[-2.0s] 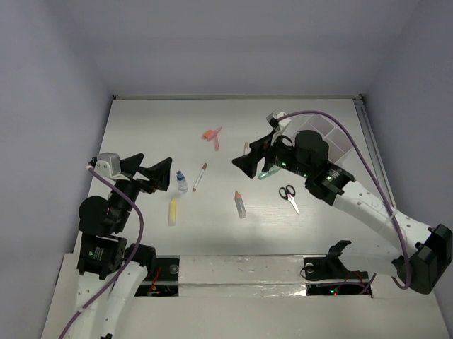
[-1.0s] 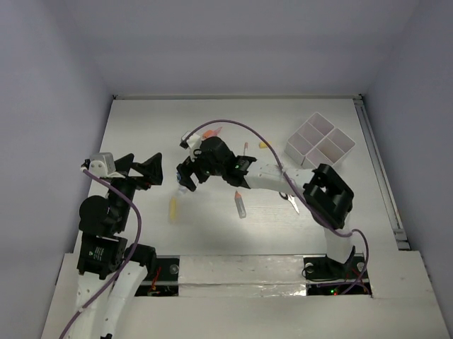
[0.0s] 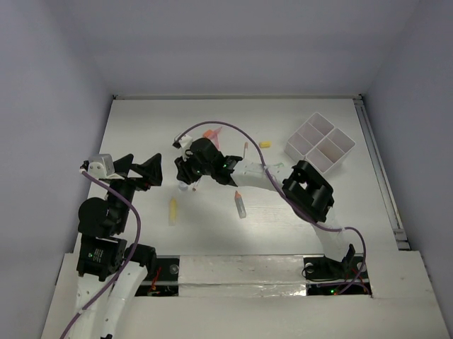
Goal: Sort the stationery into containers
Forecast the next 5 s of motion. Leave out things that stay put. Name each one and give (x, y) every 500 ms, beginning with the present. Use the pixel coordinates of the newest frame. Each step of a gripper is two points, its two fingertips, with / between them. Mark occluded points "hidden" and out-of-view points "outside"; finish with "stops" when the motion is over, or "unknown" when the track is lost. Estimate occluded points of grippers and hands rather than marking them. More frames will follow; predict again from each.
clear bottle with blue cap: (182, 180) (222, 117) (310, 106) (318, 116) (318, 121) (321, 130) hidden (321, 130) (321, 130) (321, 130) hidden
black-handled scissors: hidden (290, 197) (290, 197) (290, 197) (290, 197) (290, 197) (290, 197) (290, 197) (290, 197) (286, 193) (290, 157)
robot's left gripper: (133, 153)/(159, 153) (134, 154)/(160, 154) (141, 155)/(167, 157) stops
robot's right gripper: (177, 178)/(181, 173) (219, 110)/(225, 107) (310, 97)/(318, 99) (322, 105)/(329, 107) (320, 110)/(327, 112) (315, 106)/(332, 112) (290, 151)/(293, 151) (290, 187)/(297, 188) (292, 190)/(298, 191) (292, 187)/(292, 187) (300, 155)/(300, 155)

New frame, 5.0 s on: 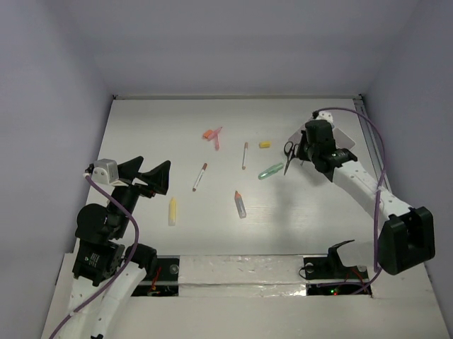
black-handled scissors: (290, 155) hidden hidden hidden hidden hidden hidden hidden hidden hidden (306, 136)
robot's left gripper: (143, 156)/(169, 160) (144, 155)/(170, 159) (145, 155)/(171, 159) (145, 155)/(171, 159) (145, 155)/(171, 159) (145, 155)/(171, 159) (145, 155)/(171, 159) (145, 154)/(171, 157) (145, 152)/(169, 153) (147, 152)/(166, 152) (152, 152)/(161, 152)
robot's right gripper: (301, 149)/(301, 149) (333, 110)/(333, 110) (334, 106)/(334, 106) (330, 114)/(330, 114) (326, 122)/(326, 123) (321, 126)/(326, 128) (315, 115)/(322, 117) (277, 120)/(277, 120) (250, 130)/(250, 130) (219, 157)/(219, 157) (247, 153)/(249, 152)

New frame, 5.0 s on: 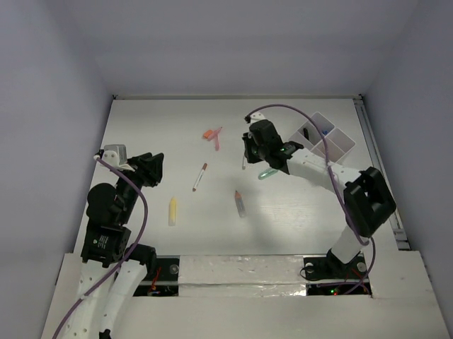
white marker with peach cap: (245, 155) (245, 155) (245, 155) hidden hidden (245, 155) (245, 155) (246, 155) (252, 151) (280, 122) (297, 132)
robot's left gripper: (152, 152)/(161, 152) (154, 152)/(162, 152) (151, 151)/(167, 152) (148, 146)/(171, 147) (165, 152)/(185, 151) (166, 159)/(186, 160) stops
robot's right gripper: (245, 154)/(247, 153) (269, 144)/(271, 144) (275, 136)/(281, 136) (261, 149)/(271, 146) (244, 179)/(254, 175) (244, 159)/(253, 157) (244, 142)/(252, 141) (245, 147)/(248, 146) (245, 147)/(245, 147) (268, 109)/(268, 109) (304, 113)/(304, 113)

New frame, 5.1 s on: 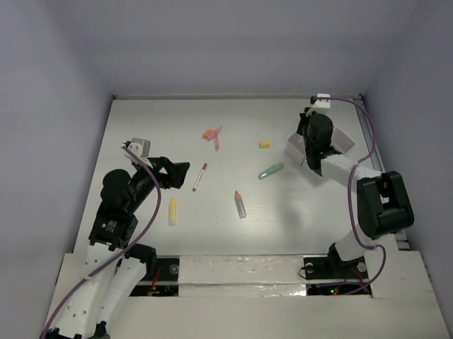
white marker with peach cap: (300, 136) hidden hidden hidden (292, 144) (292, 144) (292, 144) (292, 144) (292, 144) hidden (292, 144)
white marker with brown cap: (200, 177) (200, 177) (200, 177) (200, 177) (200, 177) (200, 177) (200, 177) (198, 176) (209, 170) (256, 139) hidden
robot's left gripper: (169, 158)/(189, 163) (168, 158)/(189, 163) (168, 158)/(188, 162) (168, 158)/(188, 162) (168, 157)/(188, 162) (158, 156)/(180, 160) stops
robot's right gripper: (305, 115)/(305, 115) (307, 118)/(307, 118) (306, 123)/(306, 123) (303, 123)/(307, 123) (289, 121)/(292, 121) (205, 153)/(215, 150) (191, 175)/(201, 172) (194, 169)/(200, 166) (197, 164)/(197, 164) (265, 117)/(265, 117) (308, 112)/(308, 112)

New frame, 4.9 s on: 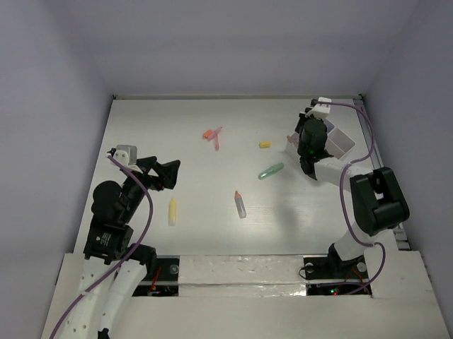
robot's right gripper: (308, 112)/(308, 112) (308, 117)/(308, 117) (308, 120)/(308, 120) (304, 123)/(309, 124) (298, 120)/(306, 121) (252, 153)/(252, 153) (234, 190)/(247, 185) (215, 161)/(230, 156) (219, 146)/(228, 143) (215, 150)/(225, 146) (208, 149)/(219, 145)

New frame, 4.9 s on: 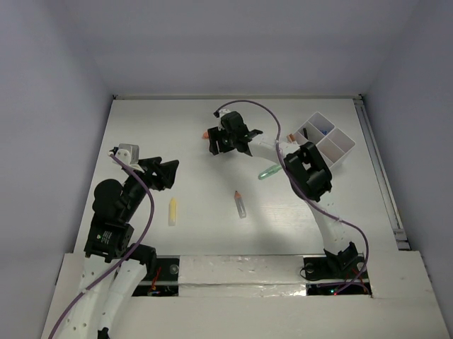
pink highlighter: hidden hidden hidden (227, 148) (231, 166) (229, 171) (229, 173) (229, 173) (224, 176) (224, 181) (227, 183)
slim pink pen: hidden hidden hidden (233, 152) (238, 169) (237, 173) (237, 174) (238, 175) (236, 179) (236, 185) (237, 187)
robot's left gripper: (162, 157)/(177, 160) (162, 157)/(177, 160) (163, 157)/(178, 160) (185, 159)/(197, 163) (226, 178)/(237, 182) (224, 174)/(233, 176) (227, 174)/(235, 177) (227, 174)/(230, 175) (219, 176)/(222, 178) (222, 183)/(224, 185) (225, 182)/(227, 185)
robot's right gripper: (210, 151)/(221, 146) (210, 144)/(219, 141) (222, 146)/(224, 145) (235, 152)/(237, 151) (241, 182)/(242, 181) (240, 183)/(242, 182) (240, 184)/(241, 183) (241, 183)/(242, 182) (240, 186)/(241, 184) (242, 193)/(242, 192) (242, 193)/(241, 191)

